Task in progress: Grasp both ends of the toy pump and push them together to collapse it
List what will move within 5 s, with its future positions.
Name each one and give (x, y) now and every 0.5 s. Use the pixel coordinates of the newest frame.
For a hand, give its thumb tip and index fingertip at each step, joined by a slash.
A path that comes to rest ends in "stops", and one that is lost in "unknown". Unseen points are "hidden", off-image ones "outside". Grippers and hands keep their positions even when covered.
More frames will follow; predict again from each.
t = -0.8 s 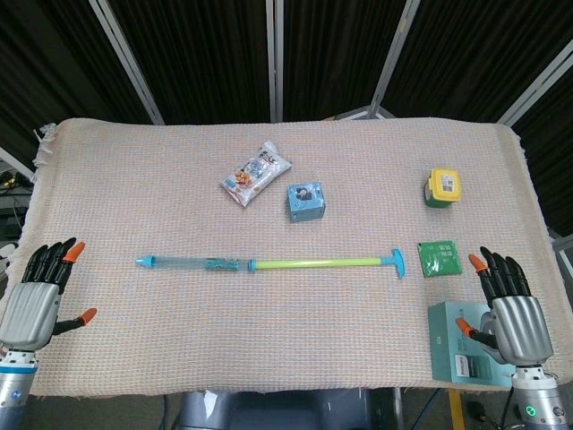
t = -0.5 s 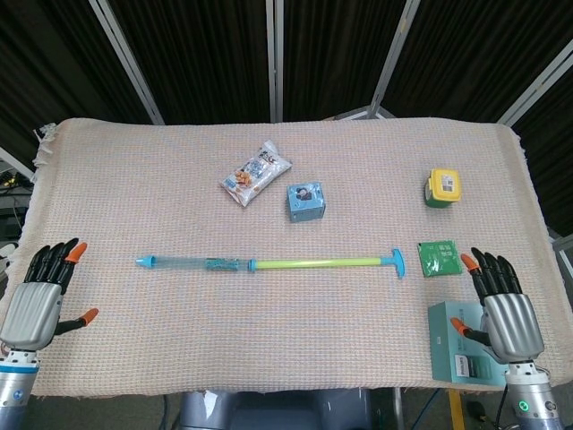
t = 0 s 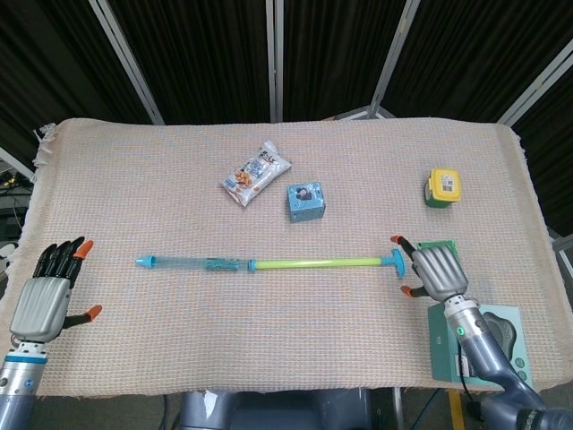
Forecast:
left robot hand: (100, 307)/(91, 242) (102, 307)/(95, 242) (104, 306)/(97, 241) (105, 305)/(98, 241) (113, 300)/(110, 237) (144, 285)/(151, 238) (167, 270)/(175, 244) (165, 268)/(171, 247) (168, 263)/(173, 249) (183, 259)/(186, 244) (209, 260)/(214, 247)
right robot hand: (402, 288)/(392, 239) (385, 277)/(378, 248) (373, 270)/(369, 255) (372, 269)/(368, 257) (370, 268)/(367, 259) (370, 267)/(368, 258) (372, 265)/(371, 256) (373, 264)/(372, 255) (373, 264)/(371, 254) (360, 260)/(357, 250) (330, 263)/(327, 253)

